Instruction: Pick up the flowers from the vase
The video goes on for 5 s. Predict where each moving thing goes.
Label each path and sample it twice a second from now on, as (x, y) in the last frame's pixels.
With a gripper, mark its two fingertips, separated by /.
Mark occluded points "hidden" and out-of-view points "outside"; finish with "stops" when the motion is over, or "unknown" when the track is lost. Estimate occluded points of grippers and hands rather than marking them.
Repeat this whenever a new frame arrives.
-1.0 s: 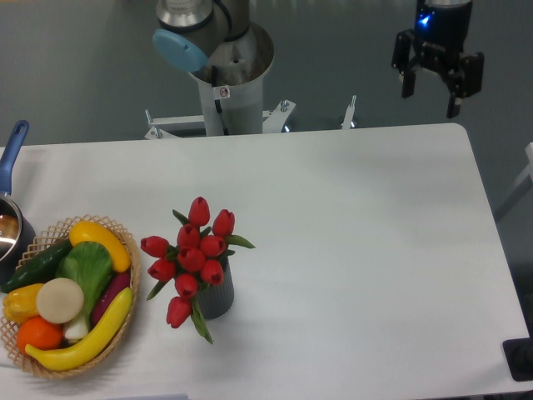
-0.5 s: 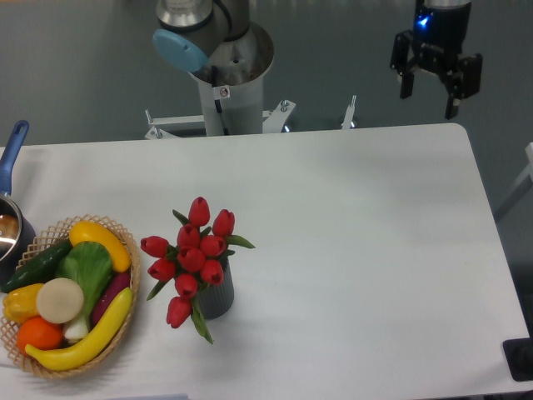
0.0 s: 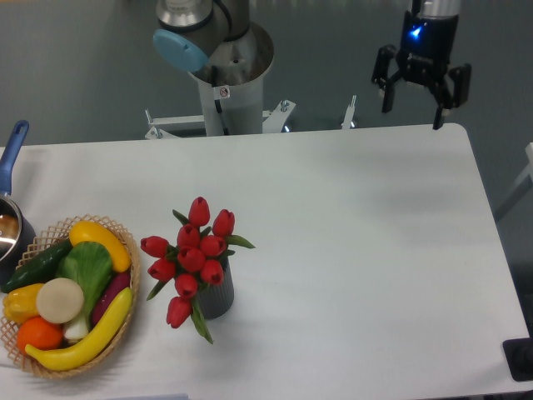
gripper: (435, 127)/(387, 111) (399, 148)/(351, 131) (345, 178)/(299, 156) (300, 200)/(257, 171) (277, 213)/(236, 180) (265, 245)/(227, 209) (255, 261)/(218, 223) (233, 269)/(199, 230) (221, 278)/(190, 238) (216, 282)/(186, 243) (214, 282)/(184, 244)

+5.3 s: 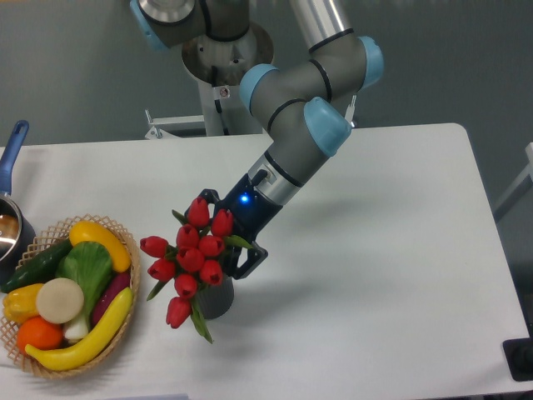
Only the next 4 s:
red tulip bouquet: (192, 262) (191, 263) (193, 257) (203, 239) (223, 211) (254, 183) (282, 166) (335, 166) (381, 169)
gripper: (211, 282)/(183, 246) (201, 277)/(185, 256) (203, 273)/(188, 254) (204, 257)/(186, 238) (220, 234)/(198, 215) (248, 216)/(223, 196) (264, 203)/(238, 183) (311, 195)/(283, 175) (369, 207)/(340, 190)

